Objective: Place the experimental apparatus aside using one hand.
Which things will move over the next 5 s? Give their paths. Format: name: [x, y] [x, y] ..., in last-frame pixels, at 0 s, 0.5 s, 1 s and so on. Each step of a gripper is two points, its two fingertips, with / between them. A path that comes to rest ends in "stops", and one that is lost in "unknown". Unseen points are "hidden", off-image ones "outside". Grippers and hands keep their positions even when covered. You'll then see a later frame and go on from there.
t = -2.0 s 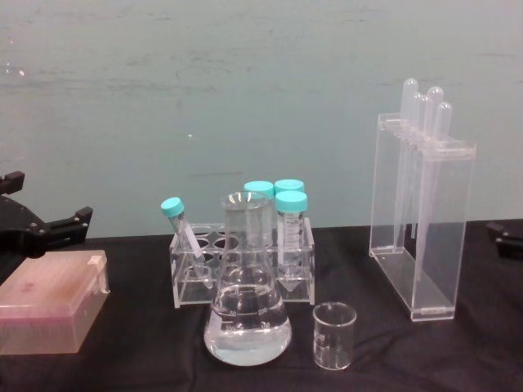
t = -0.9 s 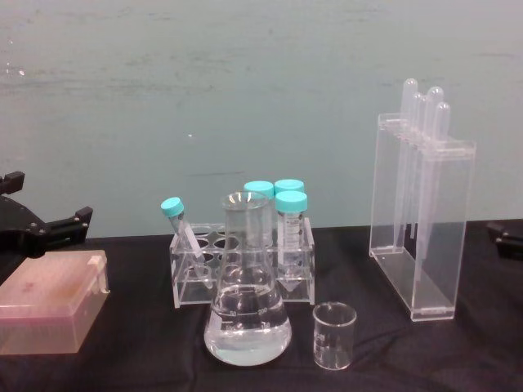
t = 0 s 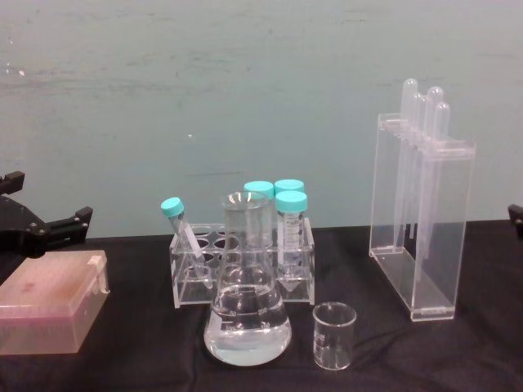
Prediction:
robot's right gripper: [517, 213]/outside [514, 189]/outside [452, 169]/[520, 134] [438, 152]/[511, 122] [426, 142]/[501, 120] [413, 139]/[487, 121] [406, 144]/[479, 128] [404, 147]/[477, 132] [402, 145]/[475, 132] [398, 147]/[469, 136] [394, 146]/[465, 135]

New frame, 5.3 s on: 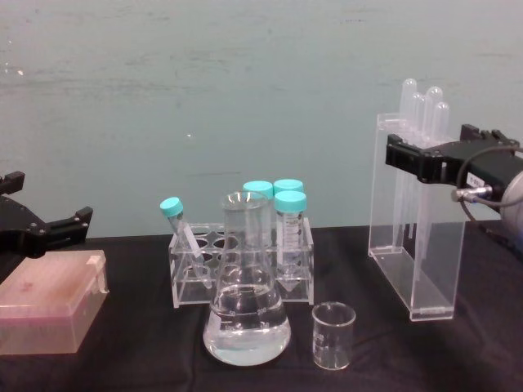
clear acrylic rack with plastic droppers: [420, 206] [420, 206] [420, 206] [420, 206] [420, 206] [418, 205] [417, 204] [417, 204] [417, 204] [411, 205] [406, 205]
robot's right gripper: [393, 144]/[464, 133] [391, 143]/[461, 132] [390, 144]/[459, 133] [387, 146]/[456, 134] [386, 147]/[454, 135] [382, 146]/[450, 135] [382, 148]/[450, 135] [383, 148]/[451, 135] [383, 147]/[451, 135] [385, 147]/[447, 135] [395, 144]/[437, 137]

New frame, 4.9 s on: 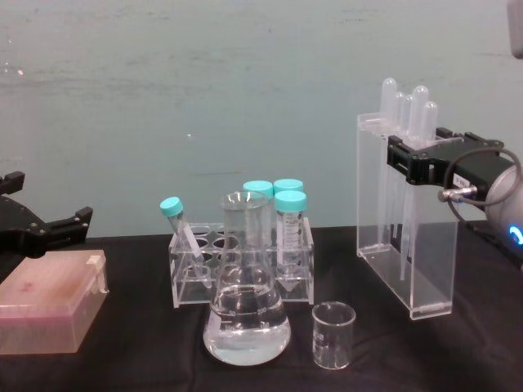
clear acrylic rack with plastic droppers: [407, 205] [406, 205] [405, 202] [410, 191] [418, 179] [437, 173] [465, 168] [494, 167] [513, 168] [521, 170] [521, 171]
robot's right gripper: [395, 145]/[437, 137] [395, 144]/[437, 137] [392, 139]/[433, 131] [392, 124]/[434, 114] [405, 117]/[448, 107] [426, 111]/[468, 102] [459, 106]/[502, 99] [493, 106]/outside outside outside outside

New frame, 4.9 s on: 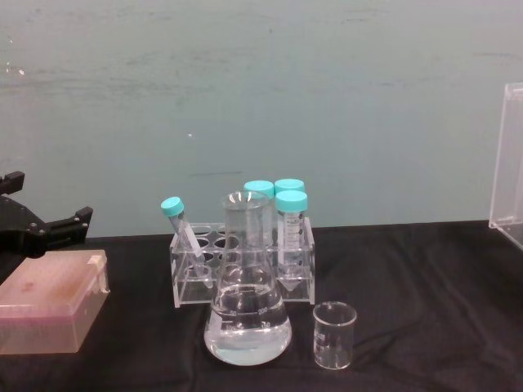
clear acrylic rack with plastic droppers: [521, 171] [521, 174] [521, 176] [521, 181] [521, 185] [521, 189] stops

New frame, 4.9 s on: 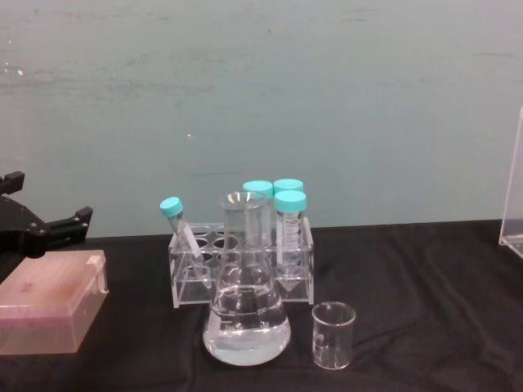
robot's right gripper: outside outside outside outside outside outside [473, 47]/outside [431, 78]/[487, 52] [406, 124]/[456, 96] [398, 175]/[442, 143] [381, 216]/[421, 179]

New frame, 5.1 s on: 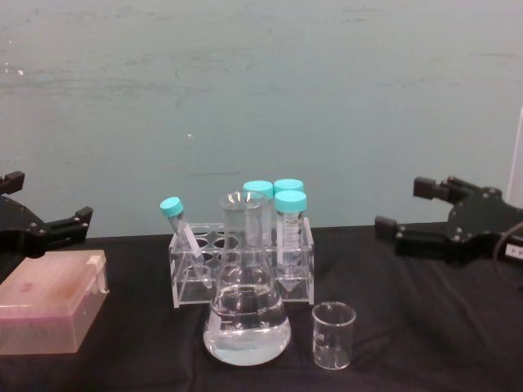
robot's right gripper: [378, 224]/[416, 186] [360, 255]/[393, 213] [341, 279]/[372, 235] [323, 292]/[352, 245] [312, 304]/[340, 256] [307, 315]/[334, 267] [307, 327]/[333, 278] [309, 335]/[335, 285] [307, 337]/[333, 288] stops

